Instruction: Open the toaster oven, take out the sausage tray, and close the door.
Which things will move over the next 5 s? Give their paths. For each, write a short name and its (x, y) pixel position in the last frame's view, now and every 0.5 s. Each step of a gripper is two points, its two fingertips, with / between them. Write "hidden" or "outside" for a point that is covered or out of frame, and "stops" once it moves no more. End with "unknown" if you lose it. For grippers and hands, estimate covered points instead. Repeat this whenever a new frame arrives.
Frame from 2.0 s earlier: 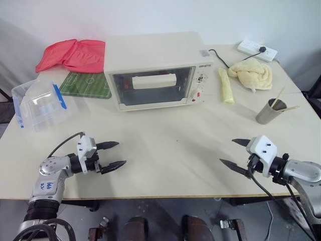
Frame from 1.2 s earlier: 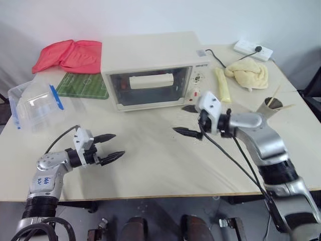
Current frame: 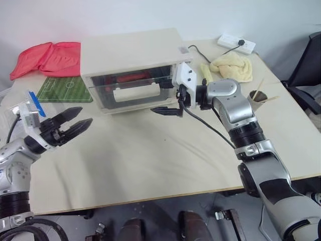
glass oven door with white handle: (134, 93) (133, 99) (136, 102) (141, 101) (146, 105) (148, 122) (146, 123) (139, 125) stops
metal baking tray: (130, 81) (127, 82) (129, 82) (133, 81) (136, 81) (137, 81) (134, 81) (127, 82) stops
red sausage: (108, 83) (104, 84) (107, 83) (110, 83) (114, 82) (115, 82) (112, 82) (104, 84) stops
red sausage: (131, 77) (127, 78) (129, 78) (133, 77) (137, 77) (137, 77) (135, 77) (127, 78) stops
red sausage: (147, 74) (145, 76) (147, 76) (151, 76) (154, 76) (155, 76) (152, 76) (145, 76) stops
left gripper: (83, 107)/(93, 119) (79, 92)/(83, 93) (96, 92)/(99, 94) (103, 94)/(105, 96) (109, 101)/(110, 104) (114, 120)/(115, 122) (111, 129)/(113, 131) (99, 117)/(104, 123) (97, 124)/(105, 131) (83, 120)/(99, 130) (80, 118)/(97, 128)
right gripper: (159, 84)/(150, 109) (156, 91)/(148, 118) (159, 94)/(151, 119) (170, 97)/(165, 119) (207, 130)/(208, 152) (200, 97)/(194, 120) (172, 90)/(164, 109) (149, 86)/(145, 103) (137, 79)/(136, 94) (136, 79)/(136, 94) (136, 86)/(136, 90)

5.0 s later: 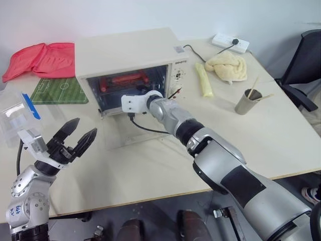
metal baking tray: (125, 82) (126, 82) (125, 83) (123, 85) (124, 86) (123, 86) (125, 86) (126, 90) (130, 97) (133, 105) (135, 116)
red sausage: (103, 84) (104, 84) (102, 85) (100, 87) (100, 88) (99, 88) (101, 88) (102, 94) (105, 102) (108, 112) (109, 126)
red sausage: (126, 78) (127, 78) (125, 80) (124, 83) (124, 83) (123, 84) (125, 83) (127, 89) (130, 97) (134, 105) (136, 116)
red sausage: (144, 76) (145, 76) (143, 78) (141, 79) (140, 79) (140, 79) (143, 80) (146, 84) (150, 91) (153, 98) (153, 107)
left gripper: (80, 118)/(97, 128) (84, 116)/(100, 126) (85, 115)/(102, 124) (87, 112)/(103, 122) (89, 111)/(104, 120) (89, 114)/(104, 123) (89, 114)/(105, 124) (98, 112)/(110, 123) (95, 113)/(105, 123) (91, 113)/(101, 120) (86, 117)/(92, 121)
right gripper: (136, 86)/(136, 90) (137, 85)/(137, 89) (136, 88)/(136, 92) (134, 92)/(135, 95) (136, 84)/(136, 96) (138, 83)/(137, 95) (136, 91)/(137, 94) (139, 97)/(139, 99) (142, 105)/(143, 108) (146, 113)/(147, 115) (150, 123)/(151, 125)

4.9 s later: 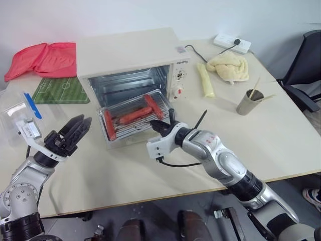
glass oven door with white handle: (139, 126) (145, 125) (146, 125) (145, 125) (145, 125) (145, 125) (145, 125) (146, 125) (147, 125) (146, 124) (144, 121)
metal baking tray: (135, 115) (135, 120) (133, 121) (132, 122) (131, 128) (132, 134) (133, 137) (122, 139) (96, 140) (73, 147) (53, 152)
red sausage: (109, 125) (108, 131) (111, 130) (115, 132) (114, 137) (115, 143) (116, 146) (107, 150) (86, 155) (67, 162) (48, 168)
red sausage: (136, 115) (136, 118) (134, 119) (134, 122) (133, 128) (133, 135) (133, 137) (123, 137) (100, 138) (79, 144) (59, 149)
red sausage: (153, 106) (153, 109) (153, 109) (154, 108) (153, 115) (154, 124) (153, 126) (140, 122) (114, 120) (91, 123) (71, 124)
left gripper: (84, 114)/(92, 117) (95, 129)/(95, 135) (105, 131)/(103, 140) (112, 128)/(111, 133) (112, 132)/(112, 135) (113, 137)/(113, 140) (114, 140)/(114, 143) (103, 145)/(104, 147) (81, 151)/(83, 153) (60, 160)/(62, 162) (41, 167)/(43, 168)
right gripper: (149, 122)/(150, 125) (151, 125)/(152, 127) (150, 126)/(151, 128) (149, 127)/(150, 129) (147, 133)/(149, 136) (144, 133)/(148, 145) (153, 121)/(156, 148) (181, 119)/(182, 141) (199, 125)/(198, 133) (195, 127)/(195, 128) (177, 127)/(177, 129)

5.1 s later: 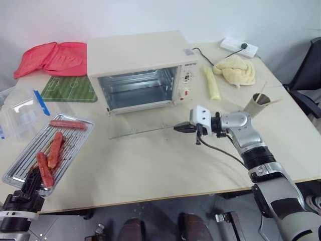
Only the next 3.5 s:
glass oven door with white handle: (144, 120) (136, 89) (140, 88) (134, 88) (140, 87) (142, 87) (140, 88) (131, 88)
metal baking tray: (49, 153) (64, 156) (107, 158) (138, 144) (149, 144) (150, 144) (149, 147) (145, 148)
red sausage: (45, 170) (57, 171) (105, 161) (138, 146) (151, 153) (152, 153) (151, 153) (146, 154)
red sausage: (55, 150) (69, 152) (118, 154) (156, 144) (166, 150) (166, 150) (165, 150) (160, 151)
red sausage: (68, 124) (84, 127) (137, 140) (168, 134) (179, 141) (180, 143) (178, 144) (174, 143)
left gripper: (38, 168)/(40, 170) (50, 168)/(52, 170) (91, 161)/(92, 164) (121, 144)/(121, 146) (133, 143)/(132, 145) (134, 143)/(134, 145) (135, 139)/(131, 143) (104, 141)/(96, 136)
right gripper: (174, 127)/(174, 129) (168, 80)/(168, 82) (173, 104)/(174, 106) (185, 114)/(185, 116) (189, 115)/(189, 117) (191, 115)/(191, 116) (191, 114)/(191, 116) (193, 120)/(193, 122)

